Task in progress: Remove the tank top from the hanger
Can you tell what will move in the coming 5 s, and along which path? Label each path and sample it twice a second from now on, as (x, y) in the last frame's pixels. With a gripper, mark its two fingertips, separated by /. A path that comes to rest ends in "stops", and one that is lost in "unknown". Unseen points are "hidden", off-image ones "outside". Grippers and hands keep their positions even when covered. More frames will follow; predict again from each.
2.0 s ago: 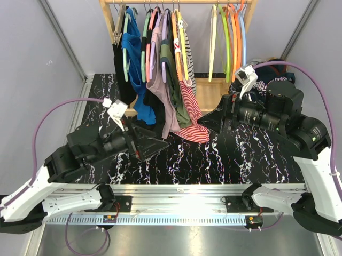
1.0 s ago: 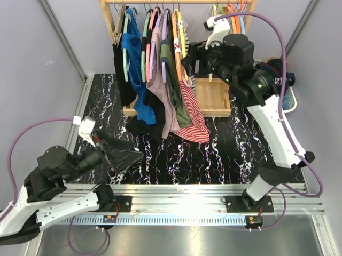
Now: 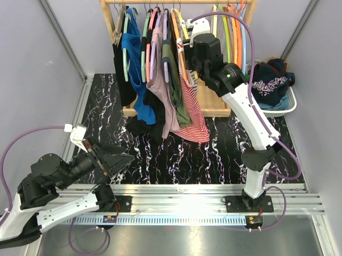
black and white striped tank top: (190, 67) (190, 67) (191, 63) (198, 63) (217, 82) (235, 134) (221, 143) (203, 131) (215, 152) (222, 176) (211, 184)
yellow hanger: (186, 42) (186, 42) (190, 39) (206, 43) (230, 83) (245, 116) (244, 127) (237, 135) (243, 138) (231, 146) (205, 169)
orange hanger with wavy bar: (179, 45) (179, 45) (178, 45) (176, 45) (172, 45) (177, 45) stops
robot's left gripper: (126, 149)/(134, 156) (124, 148)/(133, 155) (124, 148)/(133, 154) (127, 145)/(137, 151) (134, 125)/(149, 132) (184, 111)/(203, 122) (194, 112)/(195, 112) (168, 94)/(168, 94) (168, 117)/(168, 117) (183, 154)/(199, 169) (170, 138)/(186, 159)
robot's right gripper: (189, 56)/(198, 54) (192, 59)/(194, 58) (192, 54)/(194, 53) (209, 62)/(212, 62) (247, 114)/(250, 113) (269, 156)/(270, 154) (265, 160)/(266, 159) (260, 161)/(261, 160) (277, 173)/(278, 171) (252, 171)/(253, 170) (231, 187)/(232, 185)

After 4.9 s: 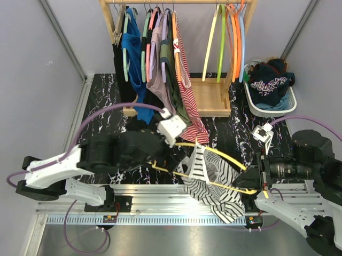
black and white striped tank top: (212, 182) (206, 189) (205, 169) (202, 156) (208, 156) (239, 151) (200, 162) (186, 172) (183, 176) (181, 175) (224, 137)
yellow hanger: (208, 168) (193, 172) (204, 132) (209, 112) (194, 135) (176, 146) (153, 124) (136, 117) (132, 116) (131, 116) (124, 116)
robot's left gripper: (168, 135)/(185, 155) (168, 156)/(168, 157) (166, 131)/(166, 131) (178, 122)/(178, 122) (165, 138)/(165, 138) (158, 161)/(158, 161) (138, 142)/(138, 142) (126, 138)/(127, 138) (131, 137)/(131, 137) (129, 137)/(129, 137) (126, 137)/(126, 137)
robot's right gripper: (232, 183)/(233, 182) (224, 183)/(229, 176) (231, 153)/(248, 151) (199, 146)/(208, 142) (221, 138)/(221, 138) (252, 115)/(252, 115) (186, 141)/(186, 141) (210, 154)/(210, 154) (185, 186)/(202, 178) (181, 175)/(188, 172) (231, 138)/(231, 139)

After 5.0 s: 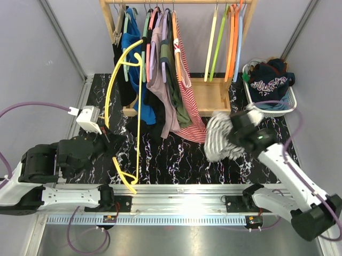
black and white striped tank top: (224, 137) (270, 57) (260, 74) (261, 73) stops
yellow hanger: (123, 116) (130, 116) (126, 119) (134, 122) (175, 158) (168, 169) (165, 178) (181, 168) (210, 140) (234, 72) (223, 41)
robot's left gripper: (126, 137)/(126, 137) (131, 136)/(132, 136) (132, 139)/(132, 139) (132, 139)/(133, 139) (157, 162)/(157, 162) (145, 175)/(146, 175) (143, 177)/(143, 178) (135, 153)/(152, 170) (108, 135)/(126, 140) (124, 135)/(142, 142) (124, 134)/(142, 142)
robot's right gripper: (231, 138)/(232, 138) (279, 55)/(279, 55) (258, 83)/(258, 83) (271, 52)/(281, 68) (273, 68)/(288, 81) (204, 141)/(208, 140) (203, 171)/(204, 170) (207, 168)/(208, 168) (246, 156)/(247, 154) (269, 109)/(272, 108) (234, 62)/(237, 61)

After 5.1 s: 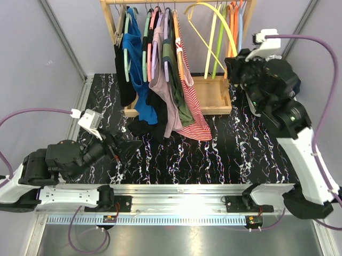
yellow hanger: (216, 36) (214, 33) (211, 41) stops
red and white striped tank top: (190, 97) (191, 97) (191, 97) (191, 97) (191, 97) (192, 93) (194, 87) (201, 83) (229, 110) (229, 155) (224, 159)
orange hanger with wavy bar: (178, 44) (180, 44) (180, 44) (180, 44) (180, 44) (182, 42) (189, 40) (208, 47) (236, 91) (239, 151) (234, 153)
robot's left gripper: (124, 134)/(141, 142) (123, 133)/(140, 140) (125, 133)/(142, 141) (124, 133)/(141, 140) (124, 132)/(141, 141) (120, 132)/(136, 140) (116, 132)/(132, 139) (118, 131)/(135, 139) (141, 116)/(161, 127) (185, 123)/(206, 134) (199, 131)/(201, 132)
robot's right gripper: (228, 58)/(231, 58) (221, 48)/(224, 48) (215, 52)/(218, 52) (208, 56)/(228, 53) (178, 64)/(193, 60) (183, 60)/(188, 59) (192, 55)/(194, 55) (213, 70)/(215, 70) (248, 128)/(250, 127) (251, 180)/(252, 180) (244, 180)/(245, 179)

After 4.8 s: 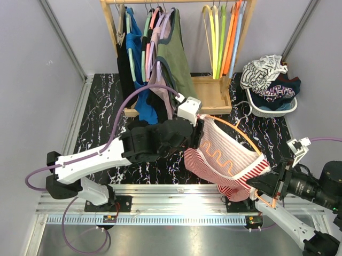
red and white striped tank top: (226, 159) (222, 159) (218, 160) (216, 166) (212, 170) (205, 172) (200, 173) (198, 163) (198, 158) (210, 159) (218, 164)
orange hanger with wavy bar: (236, 153) (231, 153) (227, 151) (226, 153) (212, 167) (193, 181) (174, 169) (168, 148) (172, 144) (159, 153) (147, 156)
robot's left gripper: (192, 128)/(203, 133) (194, 122)/(194, 122) (161, 128)/(161, 128) (168, 151)/(168, 151) (166, 141)/(181, 152) (170, 152)/(179, 167) (157, 163)/(157, 163) (149, 142)/(150, 142) (152, 138)/(153, 138) (141, 159)/(141, 159) (128, 160)/(128, 160)
robot's right gripper: (246, 180)/(247, 180) (242, 181)/(243, 181) (242, 181)/(243, 181) (243, 181)/(245, 181) (229, 187)/(230, 187) (223, 195)/(223, 195) (216, 173)/(229, 170) (205, 152)/(219, 151) (198, 150)/(198, 150) (221, 130)/(221, 130) (207, 142)/(207, 142)

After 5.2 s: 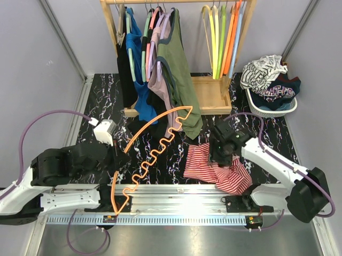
black and white striped tank top: (262, 72) (262, 72) (262, 72) (261, 75) (260, 79) stops
red and white striped tank top: (217, 169) (216, 168) (220, 147) (258, 88) (266, 73) stops
orange hanger with wavy bar: (147, 153) (148, 151) (147, 150) (145, 150) (149, 151) (151, 153) (162, 168) (161, 177) (162, 180) (176, 173) (202, 133)
robot's left gripper: (130, 158)/(130, 158) (131, 155)/(132, 156) (129, 156)/(129, 156) (130, 156)/(130, 156) (132, 156)/(132, 157) (134, 157)/(135, 157) (145, 165)/(145, 165) (142, 172)/(142, 172) (142, 173)/(142, 173) (126, 152)/(143, 165) (110, 140)/(127, 145)
robot's right gripper: (210, 164)/(221, 166) (209, 171)/(226, 177) (217, 152)/(217, 152) (279, 68)/(279, 68) (257, 83)/(258, 84) (274, 55)/(284, 71) (232, 104)/(242, 114) (200, 156)/(203, 158) (203, 181)/(203, 181) (208, 179)/(209, 179) (239, 146)/(240, 145)

